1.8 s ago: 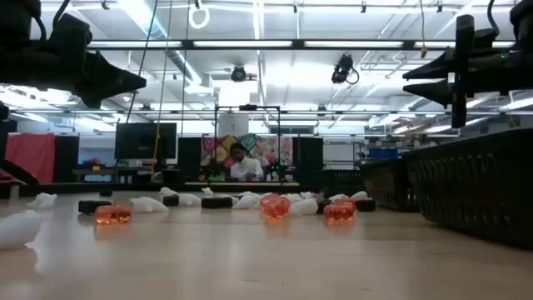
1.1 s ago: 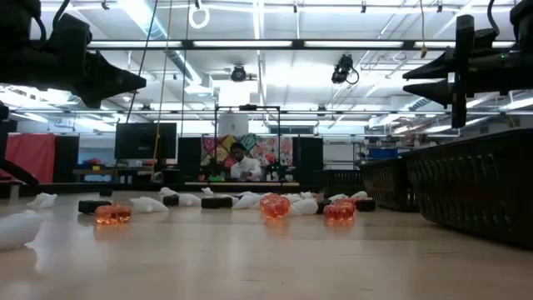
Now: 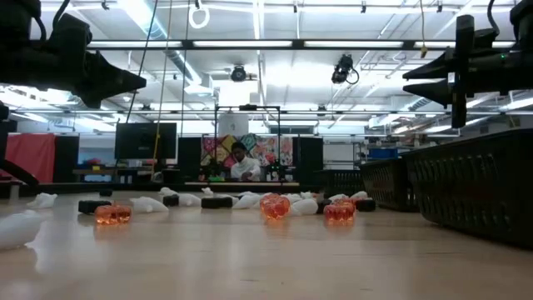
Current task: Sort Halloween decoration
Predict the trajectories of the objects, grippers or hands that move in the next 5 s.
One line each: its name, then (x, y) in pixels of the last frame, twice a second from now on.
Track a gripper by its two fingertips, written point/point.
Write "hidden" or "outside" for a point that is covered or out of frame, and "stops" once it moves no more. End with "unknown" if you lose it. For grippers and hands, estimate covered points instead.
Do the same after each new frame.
robot's left gripper: (146, 85)/(146, 83) (146, 72)/(146, 69) (143, 47)/(143, 43) (139, 35)/(139, 31) (128, 19)/(127, 14) (141, 29)/(141, 24) (165, 41)/(166, 35) (167, 72)/(174, 59) (172, 82)/(179, 70) (177, 79)/(185, 68) (177, 80)/(185, 68)
robot's right gripper: (402, 77)/(403, 89) (402, 77)/(403, 89) (402, 77)/(404, 88) (409, 60)/(410, 72) (411, 54)/(410, 67) (377, 28)/(378, 41) (302, 39)/(306, 50) (280, 83)/(287, 90) (281, 131)/(286, 141) (300, 180)/(298, 181) (308, 205)/(302, 200)

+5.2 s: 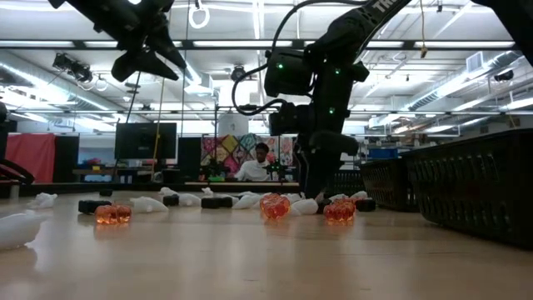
robot's right gripper: (308, 205)/(304, 201) (308, 199)/(305, 197) (309, 167)/(308, 165) (316, 179)/(321, 179) (357, 186)/(354, 185) (369, 177)/(365, 177) (357, 198)/(354, 194) (360, 187)/(358, 185) (368, 202)/(366, 201) (371, 206)/(370, 205) (367, 201)/(367, 201)

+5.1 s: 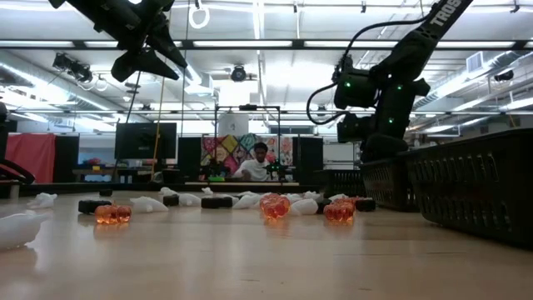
robot's right gripper: (365, 200)/(365, 199) (369, 180)/(368, 181) (338, 150)/(339, 151) (341, 186)/(342, 186) (341, 183)/(346, 184) (310, 138)/(312, 141) (299, 159)/(299, 162) (305, 182)/(310, 184) (311, 200)/(315, 201) (307, 203)/(310, 203) (309, 198)/(310, 198)

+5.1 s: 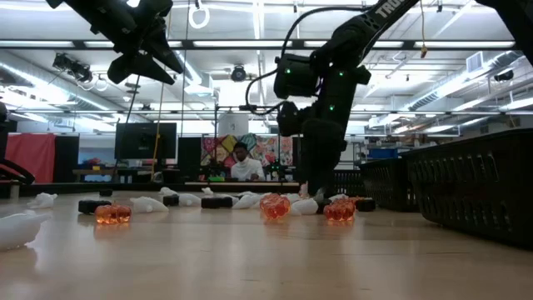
white ghost figure: (311, 193) (327, 171) (340, 154) hidden hidden hidden hidden hidden hidden hidden hidden
robot's right gripper: (309, 192)/(310, 193) (306, 152)/(308, 153) (340, 161)/(343, 161) (350, 183)/(355, 184) (343, 155)/(347, 157) (312, 140)/(313, 144) (300, 178)/(300, 179) (300, 187)/(300, 188) (309, 202)/(308, 201) (302, 202)/(302, 201) (304, 194)/(304, 195)

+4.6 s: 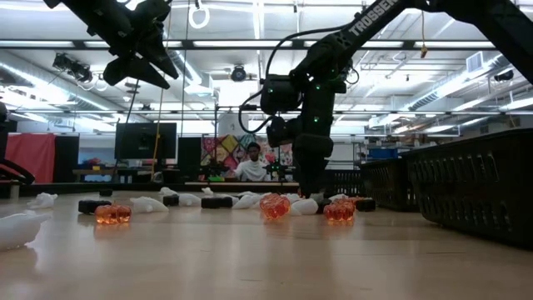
small black decoration: hidden hidden hidden hidden hidden hidden hidden hidden (279, 193) (291, 189) hidden
robot's left gripper: (169, 88)/(177, 78) (168, 88)/(176, 78) (168, 88)/(176, 79) (168, 88)/(176, 79) (168, 88)/(176, 78) (168, 88)/(176, 78) (167, 89)/(175, 79) (146, 102)/(155, 93) stops
robot's right gripper: (302, 202)/(302, 202) (302, 187)/(302, 188) (338, 121)/(337, 126) (403, 173)/(401, 175) (423, 194)/(419, 198) (374, 128)/(373, 138) (281, 166)/(283, 171) (269, 184)/(270, 187) (275, 205)/(276, 206) (283, 192)/(283, 193) (320, 87)/(319, 91)

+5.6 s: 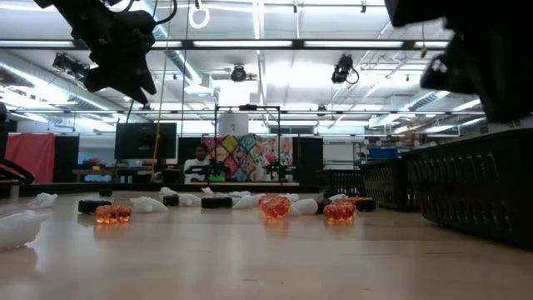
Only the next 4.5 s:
robot's left gripper: (146, 103)/(154, 93) (148, 102)/(155, 93) (159, 88)/(162, 76) (160, 79)/(158, 62) (154, 96)/(157, 78) (185, 111)/(194, 94) (106, 160)/(104, 154) (75, 172)/(52, 172) (73, 178)/(47, 177) (62, 197)/(26, 197)
robot's right gripper: (507, 115)/(498, 122) outside (499, 79)/(475, 110) (382, 54)/(378, 82) (347, 52)/(349, 71) (325, 67)/(322, 78) (300, 76)/(302, 85) (295, 66)/(297, 77) (294, 62)/(296, 72) (292, 57)/(294, 68)

